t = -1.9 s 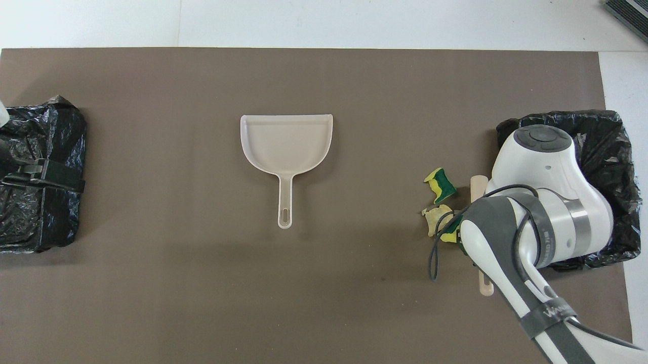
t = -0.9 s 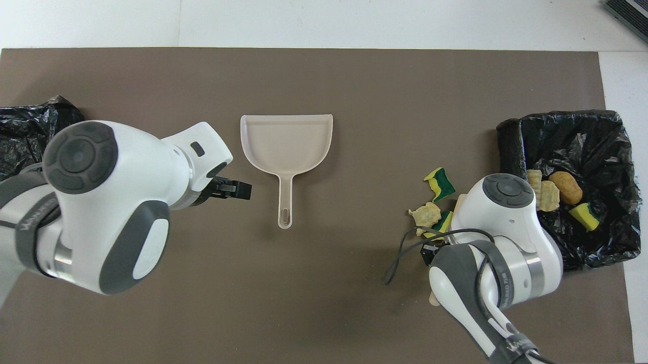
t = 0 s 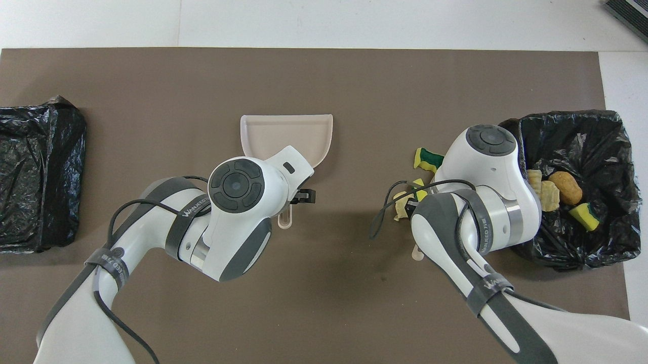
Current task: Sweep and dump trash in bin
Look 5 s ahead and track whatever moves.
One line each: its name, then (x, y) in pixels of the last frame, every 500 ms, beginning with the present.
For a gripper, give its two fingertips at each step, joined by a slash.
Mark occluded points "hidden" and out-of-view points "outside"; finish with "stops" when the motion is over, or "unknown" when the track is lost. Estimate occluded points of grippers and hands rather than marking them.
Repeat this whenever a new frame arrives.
beige dustpan: (287, 154) (287, 154) (291, 154) (293, 154) (295, 152) (278, 149) (268, 166) (267, 196) (268, 207) (273, 207) (275, 206)
beige hand brush: (437, 205) (438, 206) (441, 206) (442, 205) (443, 205) (443, 204) (443, 204) (442, 204) (437, 205) (419, 210) (383, 215)
green and yellow sponge piece: (429, 160) (428, 159) (428, 159) (428, 159) (428, 159) (428, 159) (428, 159) (428, 159) (417, 162) (390, 169) (350, 177)
yellow sponge piece: (418, 191) (418, 191) (420, 191) (420, 191) (420, 191) (420, 191) (420, 191) (421, 191) (417, 193) (400, 198) (363, 208)
pale yellow crinkled scrap: (405, 204) (405, 204) (406, 204) (407, 204) (407, 204) (407, 204) (407, 204) (408, 204) (404, 206) (387, 212) (355, 224)
robot's left gripper: (300, 198)/(272, 196) (299, 201)/(277, 200) (294, 203)/(280, 202) (296, 204)/(275, 202) (291, 204)/(279, 203) (251, 193)/(240, 187) (215, 199)/(208, 188) (205, 217)/(203, 204) (204, 221)/(202, 208) (211, 222)/(209, 209) (215, 223)/(213, 210)
robot's right gripper: (429, 233)/(419, 228) (430, 234)/(420, 230) (435, 233)/(424, 229) (434, 233)/(423, 229) (436, 232)/(425, 229) (436, 232)/(425, 229) (436, 232)/(425, 228) (437, 231)/(426, 228) (439, 231)/(428, 229) (427, 238)/(416, 238) (393, 243)/(383, 244)

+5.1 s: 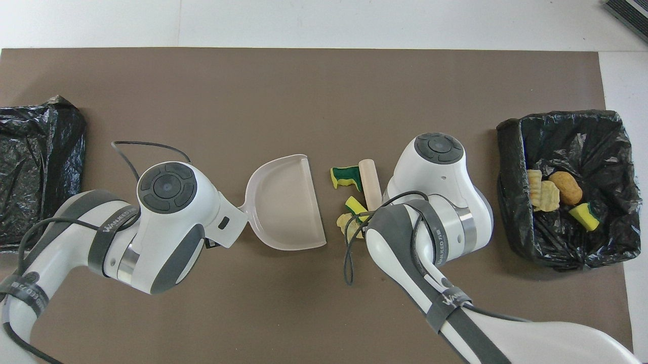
beige dustpan: (275, 206) (276, 206) (278, 199) (279, 202) (275, 209) (271, 219) (272, 225) (273, 225) (269, 214) (257, 208) (243, 197)
beige hand brush: (378, 215) (339, 210) (322, 204) (352, 213) (380, 226) (399, 254) (367, 263) (324, 249) (301, 241) (317, 232) (361, 217)
green and yellow sponge piece: (345, 177) (283, 180) (288, 177) (289, 179) (285, 186) (281, 196) (282, 200) (284, 200) (274, 190) (264, 182) (249, 170)
yellow sponge piece: (357, 209) (321, 222) (316, 224) (320, 224) (315, 233) (307, 245) (308, 251) (300, 249) (282, 240) (264, 235) (247, 224)
pale yellow crinkled scrap: (350, 225) (334, 231) hidden hidden (355, 233) (356, 233) (351, 229) (311, 218) (288, 208) (281, 205) (266, 195)
robot's left gripper: (215, 223)/(213, 211) (217, 223)/(214, 211) (226, 222)/(223, 210) (227, 222)/(224, 210) (217, 222)/(216, 210) (209, 228)/(209, 215) (211, 233)/(211, 220) (213, 233)/(213, 221) (211, 223)/(211, 211) (195, 216)/(195, 203) (175, 204)/(176, 191)
robot's right gripper: (388, 243)/(378, 244) (350, 239)/(340, 240) (331, 234)/(320, 236) (341, 238)/(330, 238) (379, 256)/(367, 252) (400, 287)/(389, 282) (366, 293)/(356, 289) (322, 284)/(312, 281) (299, 275)/(288, 274) (321, 270)/(310, 269) (370, 253)/(358, 253)

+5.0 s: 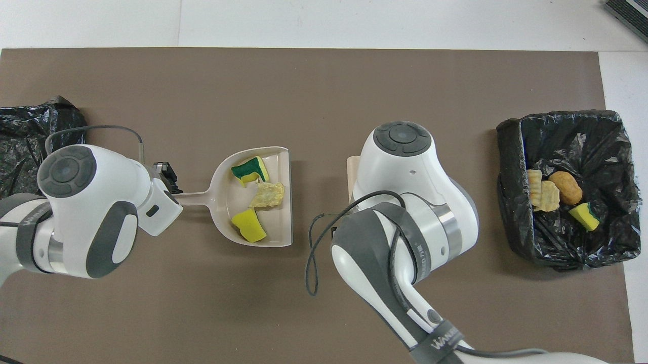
beige dustpan: (244, 197) (181, 176) (105, 171) (28, 180) (0, 190) (0, 158) hidden hidden (9, 151) (62, 145) (143, 128)
beige hand brush: (359, 217) (432, 206) (352, 249) (331, 289) (331, 301) stops
green and yellow sponge piece: (250, 171) (190, 148) (119, 140) (40, 148) hidden hidden hidden (14, 158) hidden (14, 158) hidden
yellow sponge piece: (248, 224) (185, 208) (113, 205) (32, 213) hidden hidden hidden hidden hidden hidden hidden
pale yellow crinkled scrap: (267, 195) (205, 174) (132, 168) (51, 177) (6, 189) (15, 186) (2, 216) stops
robot's left gripper: (177, 204)/(177, 191) (110, 185)/(110, 171) (31, 183)/(33, 168) outside outside outside outside outside outside outside (77, 175)/(69, 164)
robot's right gripper: (368, 254)/(356, 254) (441, 236)/(430, 235) (345, 286)/(333, 286) (333, 333)/(321, 333) (337, 335)/(326, 335) (333, 335)/(321, 336) (351, 299)/(310, 296) (456, 199)/(410, 198) (589, 157)/(537, 152) (613, 157)/(559, 150) (612, 156)/(557, 150)

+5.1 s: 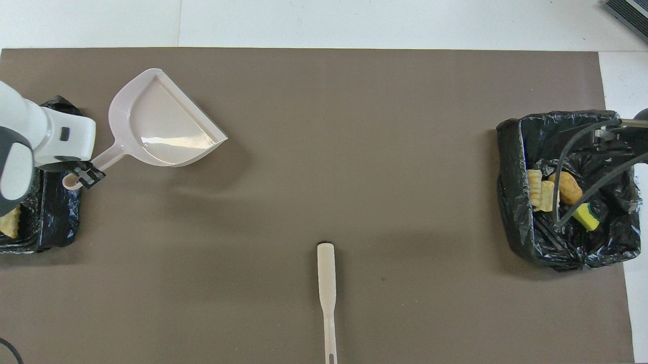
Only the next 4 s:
beige dustpan: (154, 125) (240, 130) (296, 139) (317, 140) stops
robot's left gripper: (93, 175)/(84, 164) (223, 188)/(210, 184) (318, 200)/(306, 200) (325, 169)/(296, 174) (268, 146)/(226, 148) (174, 144)/(130, 137) (110, 169)/(63, 159) (98, 186)/(49, 176) (85, 176)/(34, 165)

